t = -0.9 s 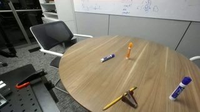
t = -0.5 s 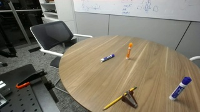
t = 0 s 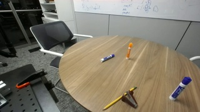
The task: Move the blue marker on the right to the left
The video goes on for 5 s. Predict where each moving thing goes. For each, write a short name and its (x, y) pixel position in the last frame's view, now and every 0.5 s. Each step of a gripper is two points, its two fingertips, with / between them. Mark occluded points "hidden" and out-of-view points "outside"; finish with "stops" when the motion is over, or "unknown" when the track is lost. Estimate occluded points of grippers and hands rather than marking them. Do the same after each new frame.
blue marker: (180, 88) (180, 88) (180, 88) (180, 88) (180, 88) (180, 88) (180, 88) (180, 88) (179, 86) (180, 82) (162, 62)
gripper: outside outside (131, 4)/(89, 8) (174, 33)/(139, 25) outside/(181, 58) outside/(183, 66) outside/(176, 67) (193, 91)/(170, 73) (183, 90)/(172, 81) (185, 84)/(180, 80) (169, 61)/(164, 59)

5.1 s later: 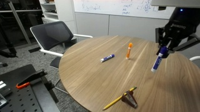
blue marker: (159, 59) (137, 57) (116, 67) (86, 80) (66, 87) (72, 79) (81, 72) (87, 71) (89, 72) stops
gripper: (164, 59)/(160, 57) (140, 56)/(136, 54) (119, 65)/(115, 63) (88, 79)/(85, 77) (66, 89)/(63, 86) (73, 77)/(70, 74) (85, 69)/(83, 67) (89, 69)/(87, 67) (90, 71)/(88, 69) (91, 72)/(88, 69) (95, 73)/(86, 65)

